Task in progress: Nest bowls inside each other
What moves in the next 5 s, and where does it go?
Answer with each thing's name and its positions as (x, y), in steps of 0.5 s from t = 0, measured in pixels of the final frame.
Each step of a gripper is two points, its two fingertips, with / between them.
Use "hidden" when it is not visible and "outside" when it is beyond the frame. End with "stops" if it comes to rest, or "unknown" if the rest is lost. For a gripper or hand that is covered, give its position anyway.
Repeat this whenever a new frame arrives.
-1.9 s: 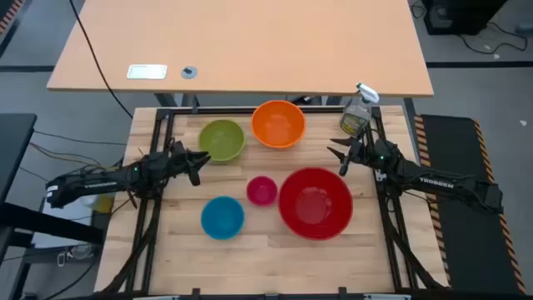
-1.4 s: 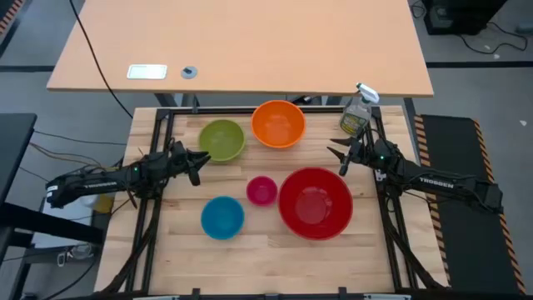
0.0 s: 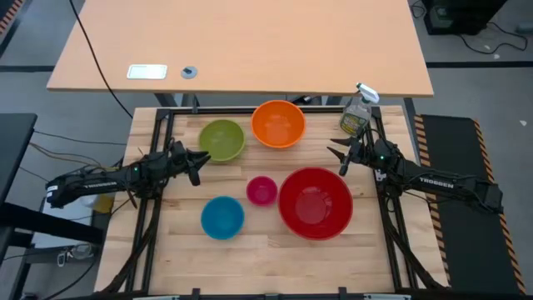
orange bowl: (278, 124) (278, 124) (278, 124) (278, 124) (278, 124) (278, 124) (278, 124) (279, 127) (281, 130) (282, 133) (287, 138)
robot's left gripper: (209, 153)/(211, 157) (204, 140)/(205, 143) (202, 137)/(202, 139) (188, 124)/(187, 125) (200, 123)/(202, 123) (200, 123)/(209, 123) (200, 122)/(208, 122) (200, 122)/(209, 122) (201, 123)/(210, 123) (205, 127)/(213, 129) (215, 123)/(222, 126)
robot's right gripper: (327, 147)/(330, 140) (327, 147)/(330, 140) (328, 143)/(331, 136) (348, 115)/(349, 113) (323, 105)/(324, 102) (304, 113)/(308, 111) (298, 118)/(308, 114) (297, 125)/(305, 123) (299, 125)/(303, 125) (299, 127)/(300, 127) (296, 123)/(296, 123)

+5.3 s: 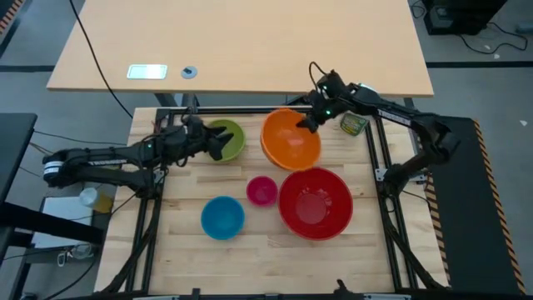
orange bowl: (291, 140) (304, 165) (317, 190) (319, 202) stops
green bowl: (222, 140) (222, 140) (222, 140) (222, 140) (222, 140) (222, 140) (222, 140) (225, 142) (228, 145) (252, 151) (290, 161)
robot's left gripper: (227, 127)/(234, 133) (238, 129)/(244, 136) (238, 134)/(245, 142) (232, 146)/(241, 154) (218, 153)/(227, 155) (198, 151)/(209, 149) (194, 149)/(204, 147) (203, 152)/(209, 152) (209, 150)/(210, 150) (230, 136)/(230, 136) (274, 143)/(274, 143)
robot's right gripper: (297, 126)/(297, 126) (325, 159)/(325, 159) (322, 169)/(322, 169) (316, 179)/(316, 177) (317, 179)/(318, 172) (315, 160)/(317, 153) (314, 156)/(317, 149) (311, 154)/(313, 147) (311, 150)/(313, 143) (316, 143)/(319, 137) (327, 132)/(330, 127)

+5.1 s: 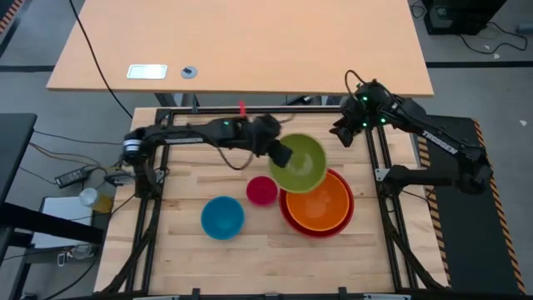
green bowl: (297, 163) (326, 187) (320, 194) (313, 199) stops
blue bowl: (222, 217) (222, 217) (222, 217) (222, 217) (222, 217) (222, 217) (222, 217) (222, 217) (222, 217) (227, 214) (242, 206)
robot's left gripper: (283, 147)/(283, 147) (314, 171)/(314, 172) (308, 172)/(308, 172) (311, 172)/(313, 181) (308, 160)/(311, 172) (308, 169)/(310, 178) (282, 173)/(282, 183) (234, 182)/(235, 191) (215, 192)/(218, 200) (217, 195)/(219, 199) (219, 197)/(219, 197)
robot's right gripper: (330, 132)/(333, 127) (344, 132)/(348, 127) (346, 131)/(349, 126) (346, 131)/(349, 126) (345, 131)/(349, 126) (343, 137)/(346, 132) (343, 135)/(346, 130) (339, 133)/(342, 128) (334, 134)/(337, 129) stops

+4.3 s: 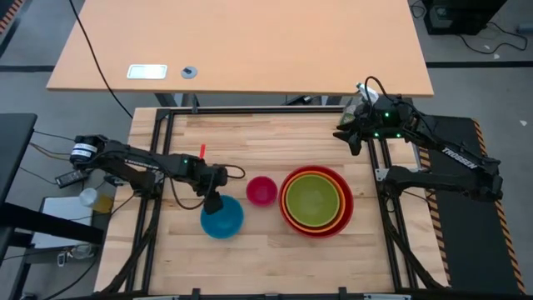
blue bowl: (222, 217) (236, 209) (251, 202) (287, 186) (318, 197) (311, 206) stops
small pink bowl: (261, 191) (261, 191) (261, 191) (261, 191) (261, 191) (261, 191) (261, 191) (261, 191) (259, 190) (264, 186) (297, 193)
robot's left gripper: (217, 193)/(219, 200) (218, 197)/(218, 197) (236, 192)/(236, 192) (277, 168)/(277, 168) (313, 177)/(313, 178) (306, 180)/(307, 189) (272, 168)/(272, 177) (253, 176)/(256, 182) (252, 181)/(254, 184) (261, 176)/(261, 176) (292, 179)/(292, 180)
robot's right gripper: (333, 135)/(336, 129) (332, 132)/(335, 126) (332, 131)/(335, 126) (326, 128)/(330, 125) (333, 121)/(337, 117) (333, 122)/(337, 118) (334, 126)/(338, 123) (332, 125)/(336, 122) stops

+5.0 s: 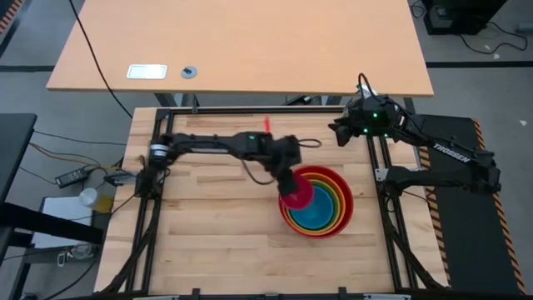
small pink bowl: (297, 193) (302, 198) (308, 203) (311, 207) stops
robot's left gripper: (292, 179)/(292, 180) (308, 190)/(309, 191) (307, 187)/(309, 199) (303, 182)/(303, 190) (269, 165)/(271, 170) (235, 156)/(236, 159) (217, 151)/(218, 153) (207, 147)/(208, 148) (201, 148)/(202, 150) (201, 152)/(202, 153) (200, 155)/(202, 159)
robot's right gripper: (328, 126)/(333, 122) (339, 121)/(344, 117) (341, 124)/(346, 120) (345, 134)/(350, 131) (343, 144)/(345, 140) (335, 148)/(335, 145) (349, 142)/(349, 140) (341, 147)/(341, 146) (336, 151)/(336, 151) stops

